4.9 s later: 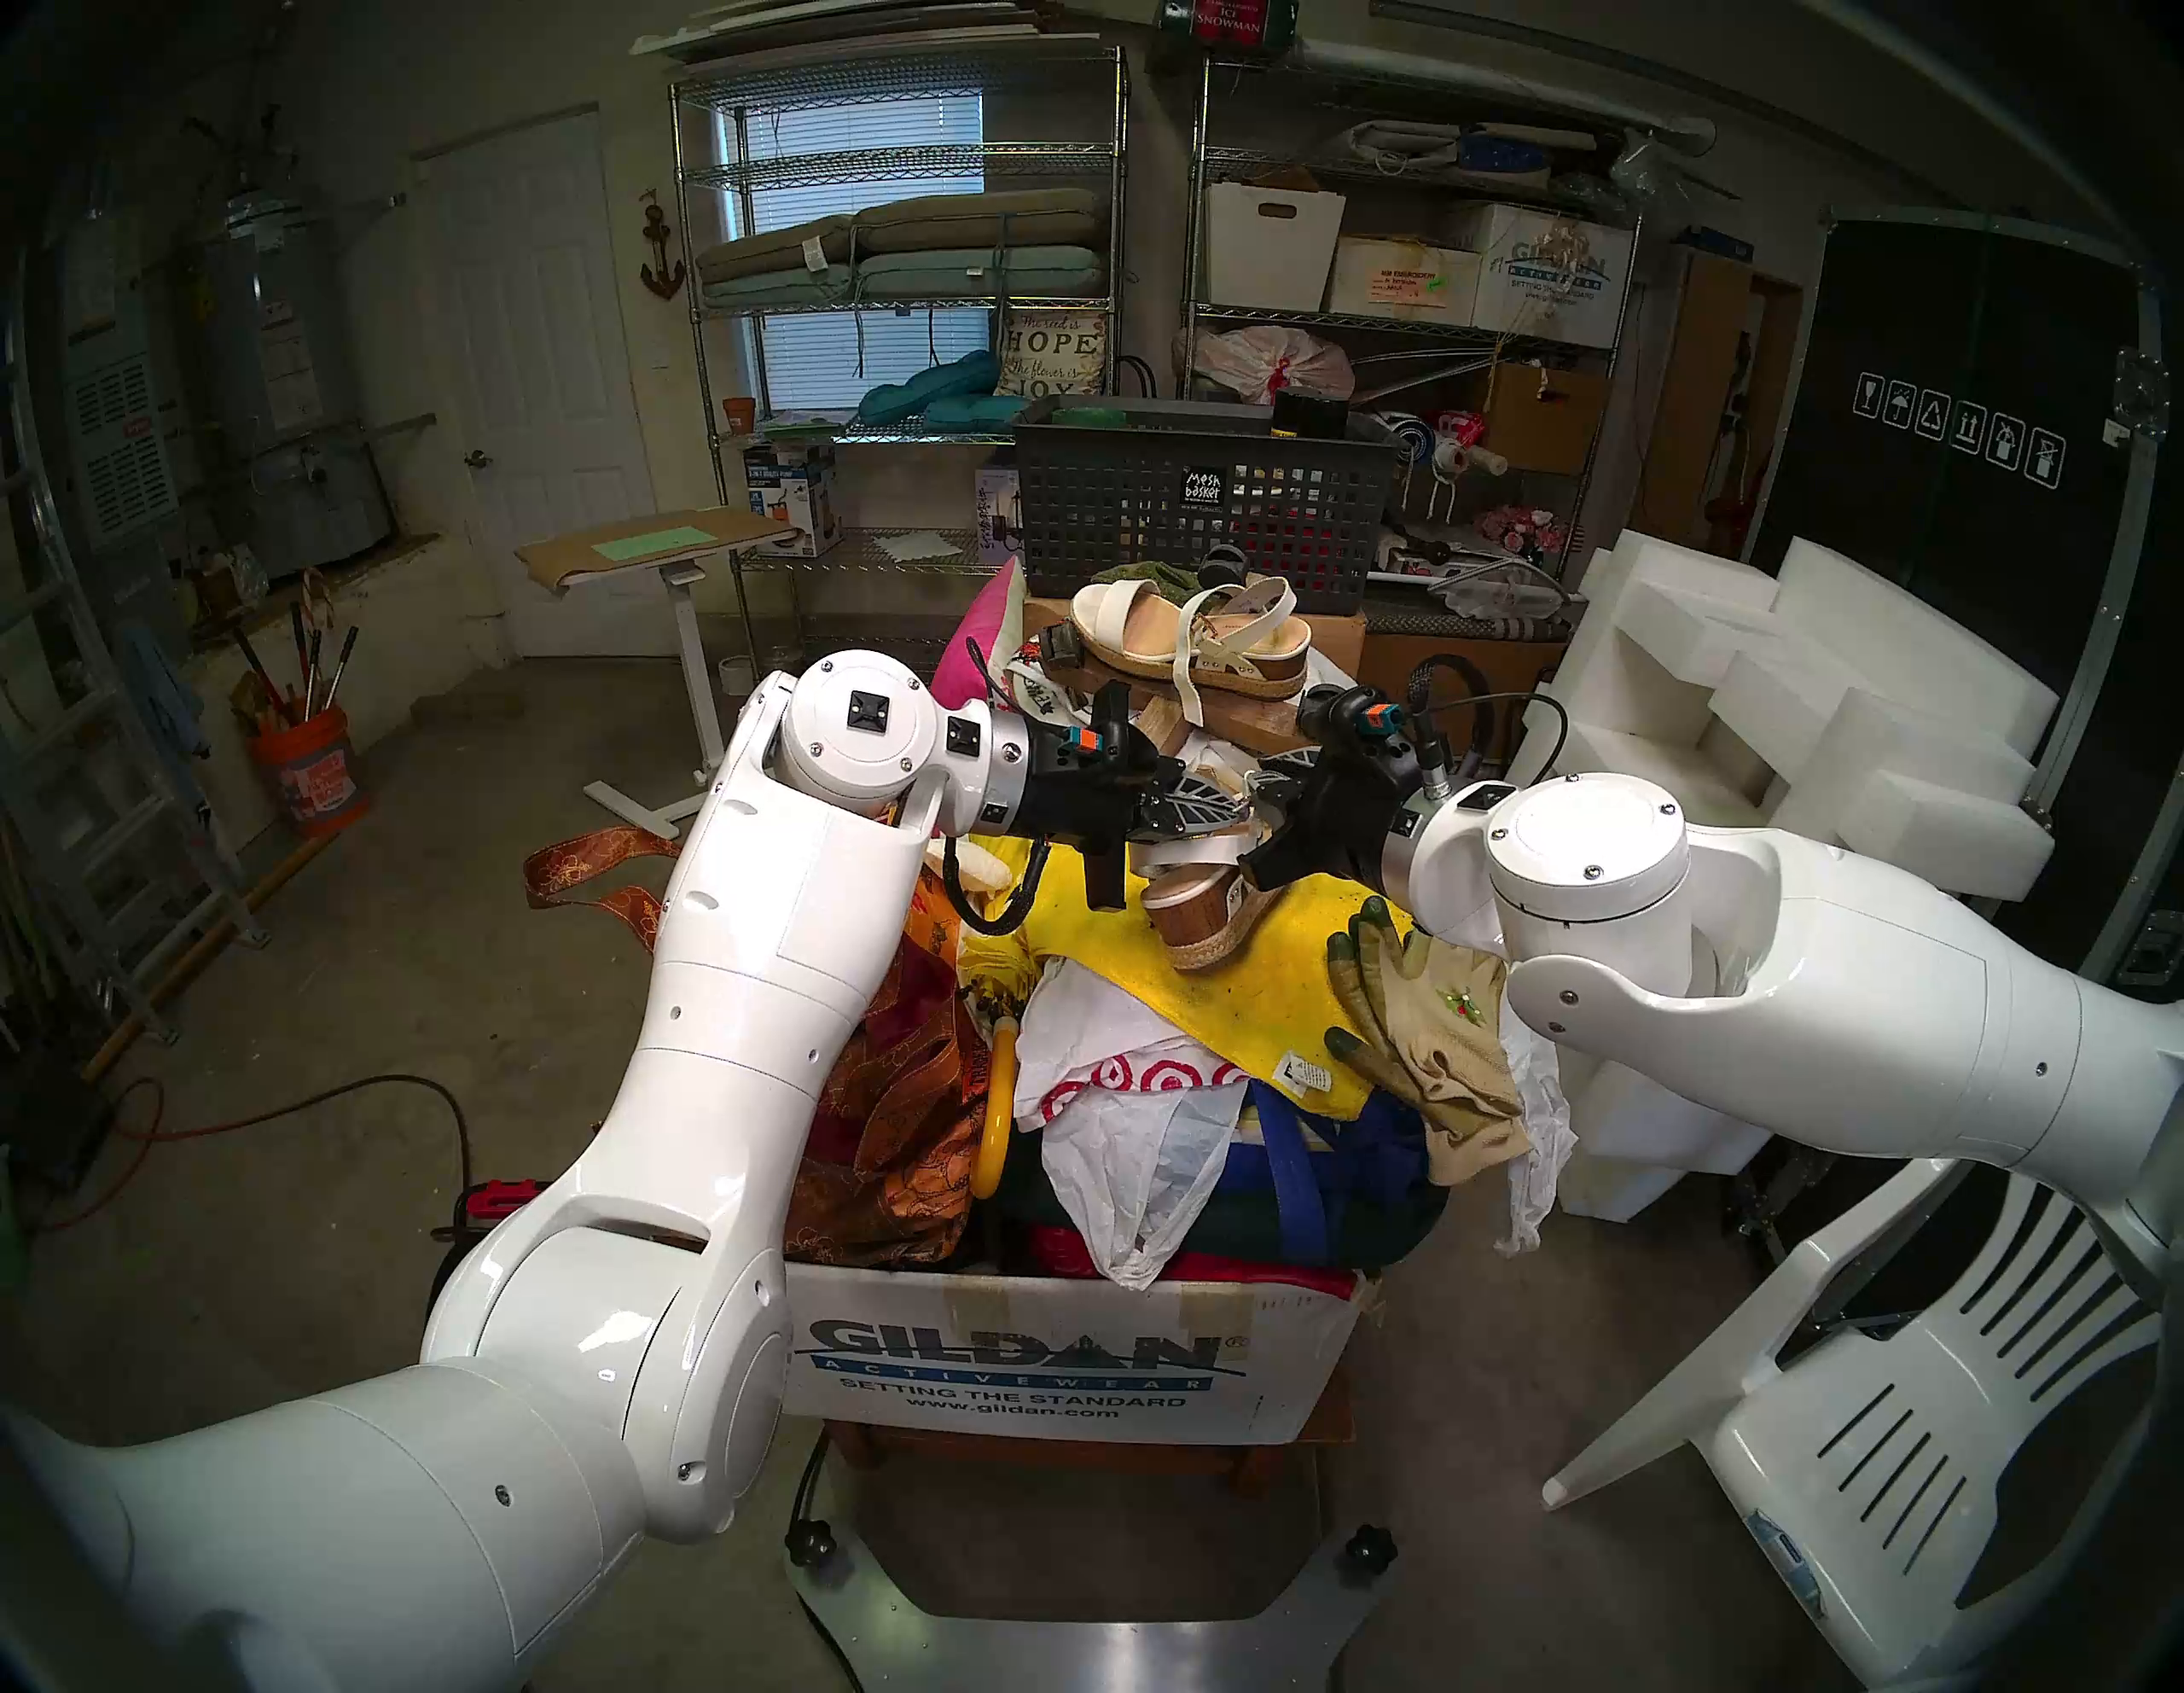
robot's right gripper: [1256, 761]/[1250, 765] [1282, 783]/[1253, 802] [1287, 802]/[1255, 822] [1279, 811]/[1244, 835] [1260, 783]/[1257, 785] [1279, 774]/[1276, 777] [1346, 713]/[1324, 740] [1312, 704]/[1286, 731] [1307, 817]/[1283, 839] [1291, 831]/[1268, 850] [1266, 835]/[1244, 855]

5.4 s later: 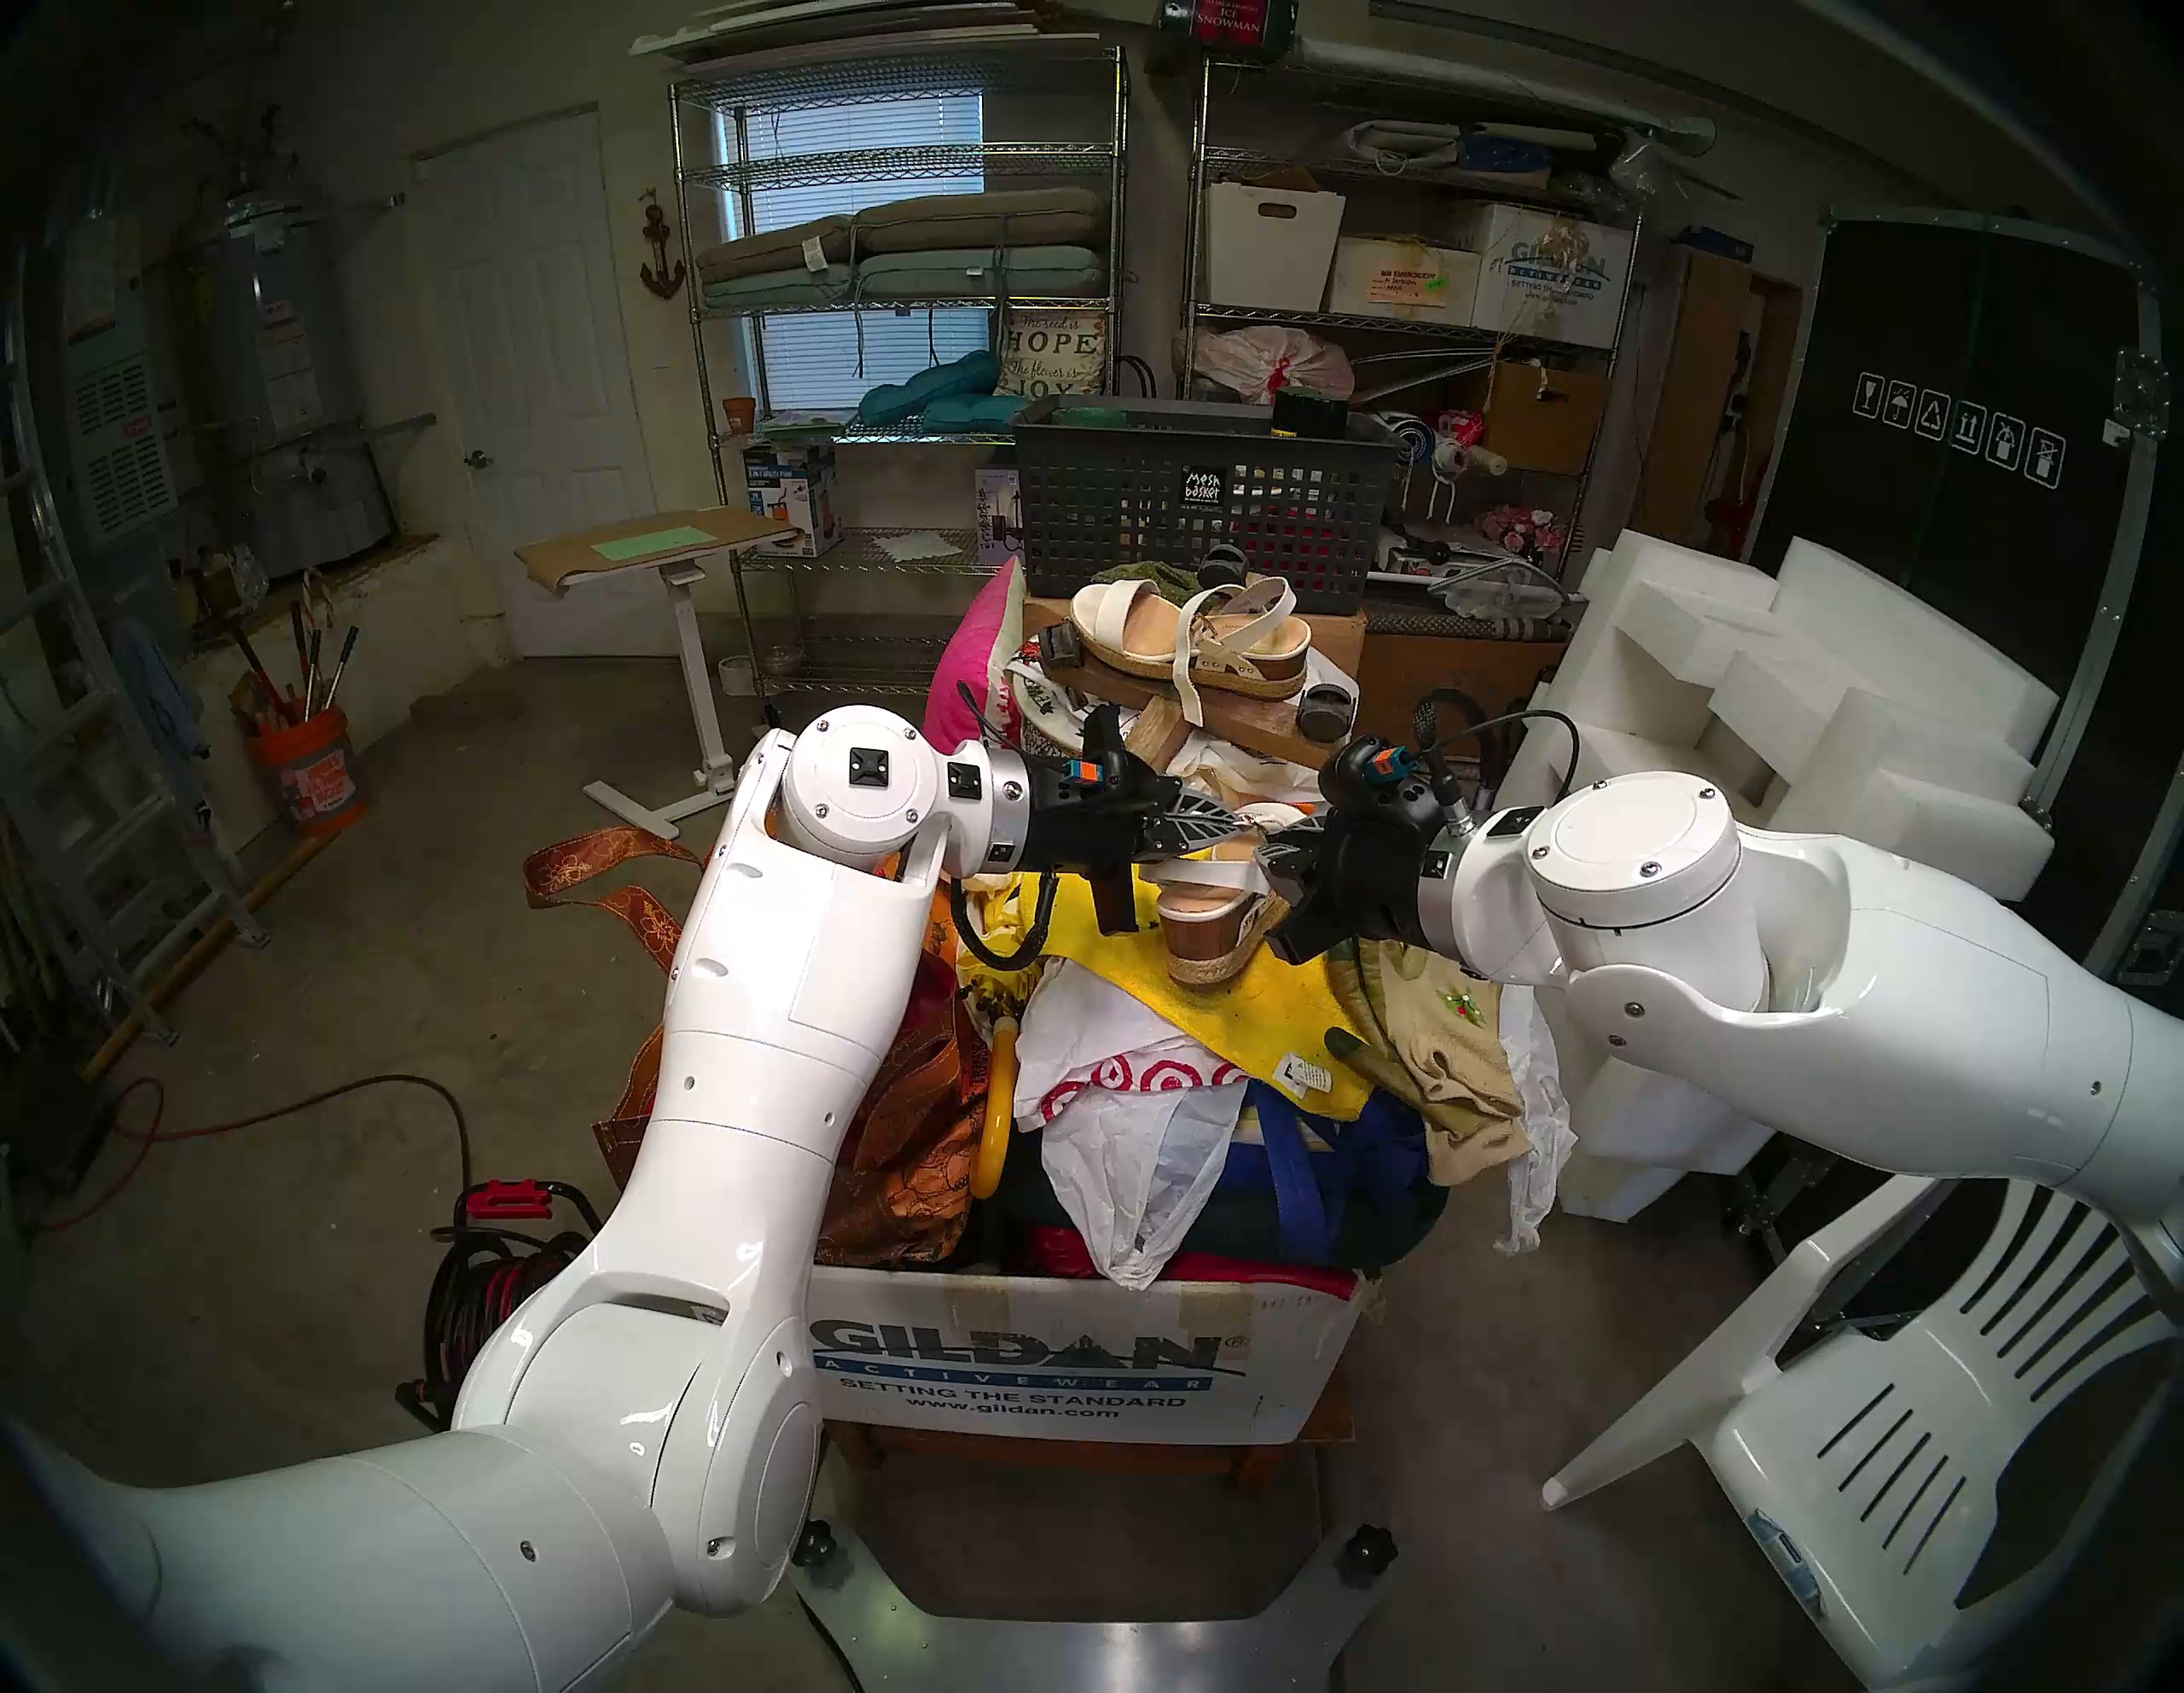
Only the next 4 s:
robot's right gripper: [1272, 835]/[1247, 856] [1277, 832]/[1250, 855] [1283, 829]/[1255, 852] [1271, 833]/[1244, 855] [1260, 829]/[1247, 840] [1267, 829]/[1263, 831] [1287, 822]/[1283, 823] [1283, 822]/[1279, 823] [1268, 830]/[1264, 831]

